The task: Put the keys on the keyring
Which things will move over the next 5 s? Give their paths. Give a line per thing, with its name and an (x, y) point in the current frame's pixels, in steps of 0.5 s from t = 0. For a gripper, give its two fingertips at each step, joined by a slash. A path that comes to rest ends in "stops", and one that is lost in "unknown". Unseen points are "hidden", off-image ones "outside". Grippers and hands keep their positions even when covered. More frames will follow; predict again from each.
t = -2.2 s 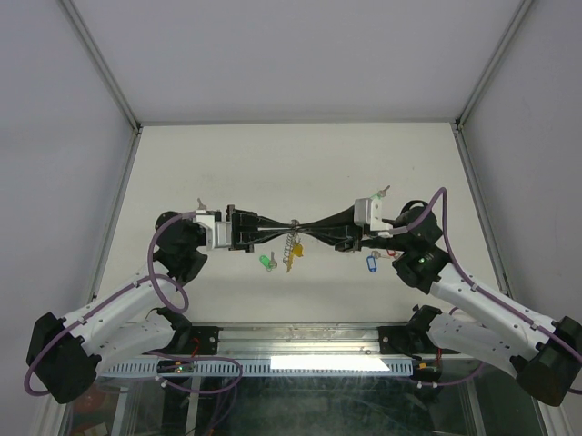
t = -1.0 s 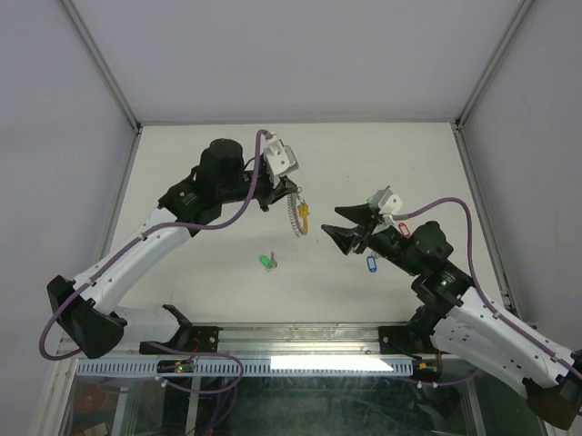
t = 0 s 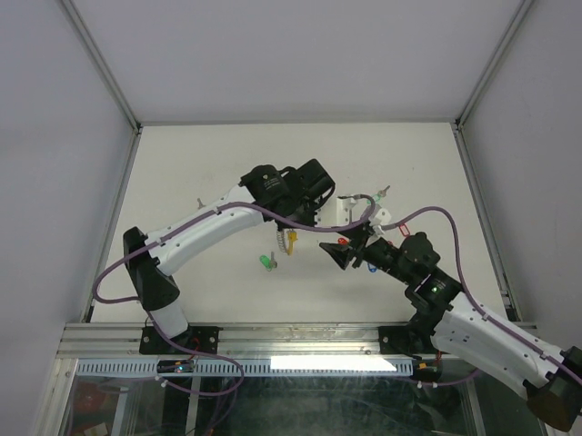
large keyring with yellow grip: (285, 233) (286, 238) (288, 242) (291, 246) (294, 248) (297, 248) (301, 251) (306, 257) (311, 259) (311, 259) (312, 266)
robot's left gripper: (289, 218)/(289, 219) (293, 218)/(293, 219) (295, 224)/(295, 226) (296, 228)/(296, 229) (297, 229)/(297, 230) (299, 228)/(298, 231) (292, 213)/(293, 226) (299, 220)/(302, 229) (306, 231)/(308, 246) (312, 237)/(312, 247) (313, 238)/(314, 246)
robot's right gripper: (320, 243)/(330, 228) (316, 256)/(325, 241) (309, 242)/(313, 232) (299, 233)/(302, 224) (295, 231)/(297, 226) (295, 228)/(295, 228) (302, 224)/(302, 224) (313, 234)/(313, 234) (313, 239)/(313, 239) (313, 241)/(313, 241) (316, 243)/(316, 242)

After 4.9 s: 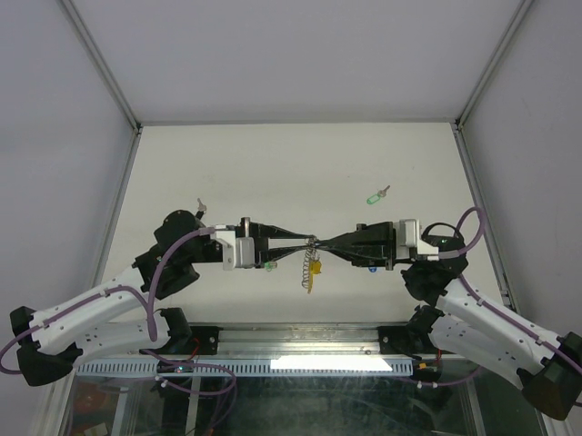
large keyring with yellow grip: (310, 265) (327, 268) (318, 265) (311, 264) (311, 268) (310, 272) (310, 269) (311, 264) stops

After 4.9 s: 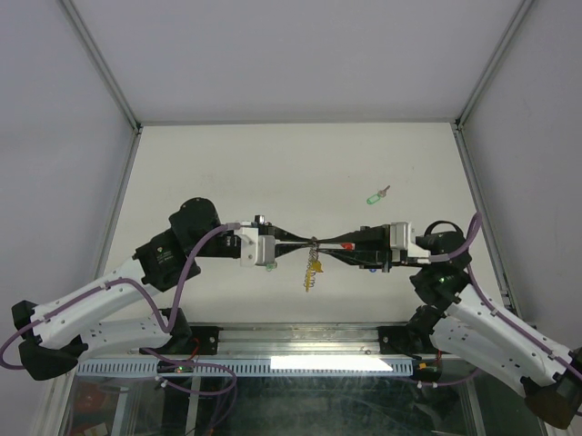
large keyring with yellow grip: (312, 264) (309, 264) (310, 261) (312, 256) (315, 254) (321, 257) (318, 257) (317, 257) stops
robot's left gripper: (316, 243)/(316, 244) (314, 243)/(314, 244) (315, 243)/(315, 244) (304, 217)/(306, 228) (275, 183)/(283, 190) (263, 223)/(281, 227) (256, 258)/(275, 259) (260, 267)/(269, 267) (264, 267)/(270, 267) stops
robot's right gripper: (316, 247)/(316, 241) (315, 248)/(315, 234) (309, 241)/(309, 241) (314, 239)/(314, 239) (316, 227)/(316, 227) (322, 235)/(322, 235) (321, 240)/(321, 240) (320, 240)/(321, 240) stops

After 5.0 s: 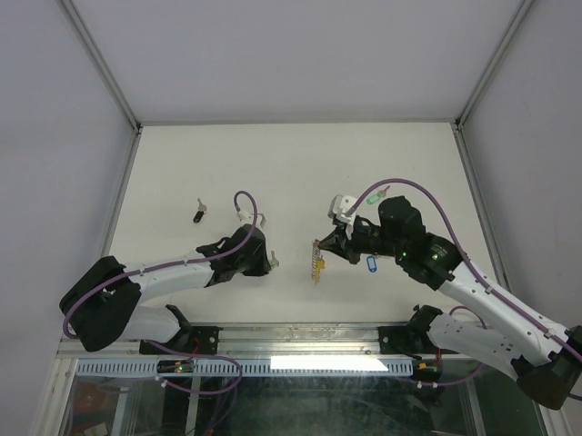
large keyring with yellow grip: (316, 262) (315, 262) (314, 263) (316, 263) (309, 272) (303, 268) (307, 264) (302, 261) (298, 259) (305, 257) (306, 256)
key with green tag: (271, 262) (268, 261) (268, 256) (275, 244) (280, 230) (289, 229) (295, 232) (296, 239) (296, 239) (299, 240) (301, 242)
robot's left gripper: (268, 267)/(270, 267) (269, 262)/(270, 262) (264, 258)/(265, 258) (271, 239)/(272, 240) (279, 223)/(279, 224) (288, 223)/(289, 225) (295, 229)/(295, 231) (296, 236)/(296, 237) stops
robot's right gripper: (318, 245)/(318, 244) (318, 245)/(318, 245) (319, 245)/(319, 245) (319, 246)/(319, 246) (309, 255)/(309, 255) (309, 246)/(309, 246) (305, 243)/(305, 243) (304, 240)/(304, 240) (302, 239)/(302, 239) (303, 235)/(303, 235) (307, 232)/(307, 232)

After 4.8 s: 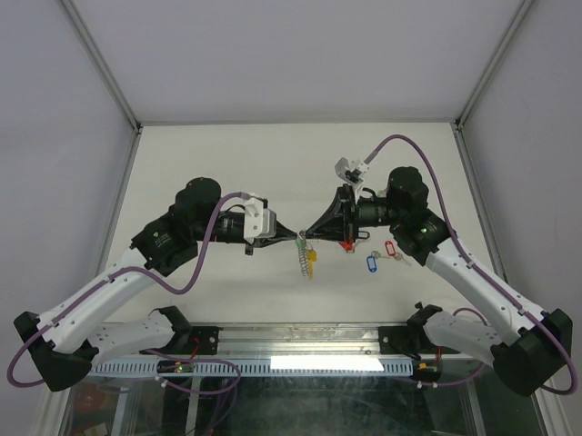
robot's left gripper: (297, 236)/(297, 238) (297, 238)/(297, 239) (297, 237)/(297, 238) (298, 237)/(298, 238) (298, 235)/(298, 238) (301, 221)/(302, 237) (307, 228)/(308, 234) (307, 229)/(307, 231) stops
robot's right gripper: (306, 233)/(306, 233) (308, 236)/(308, 236) (309, 239)/(309, 239) (311, 232)/(311, 231) (313, 228)/(313, 228) (313, 228)/(313, 228) (313, 228)/(313, 228) (313, 228)/(313, 228) (314, 227)/(314, 227) (316, 222)/(316, 222) (315, 221)/(315, 221)

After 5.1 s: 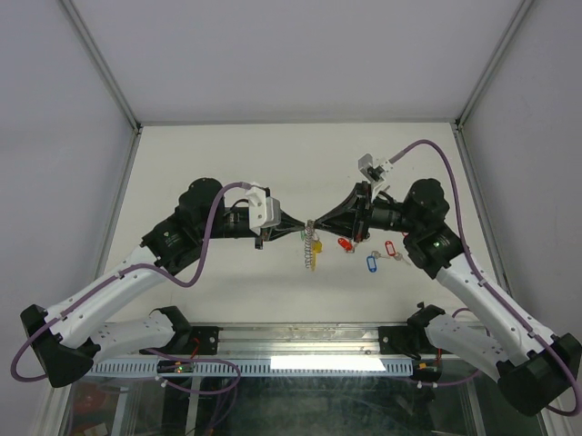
key with green tag: (305, 233) (306, 229) (313, 225) (316, 231) (317, 230) (317, 229) (317, 231) (316, 232) (314, 233) (308, 236) (301, 240)
robot's left gripper: (306, 226)/(306, 228) (306, 223)/(306, 224) (305, 218)/(306, 228) (305, 205)/(308, 220) (314, 208)/(316, 223) (319, 219)/(320, 230) (321, 224)/(321, 226) (321, 223)/(321, 225) (317, 223)/(318, 225) (310, 229)/(311, 230) (307, 233)/(307, 234)
robot's right gripper: (315, 221)/(315, 221) (315, 218)/(315, 218) (320, 213)/(320, 213) (322, 220)/(322, 220) (324, 221)/(324, 221) (324, 220)/(324, 220) (324, 221)/(324, 221) (325, 225)/(326, 222) (328, 229)/(329, 219) (320, 238)/(321, 227) (309, 235)/(310, 228)

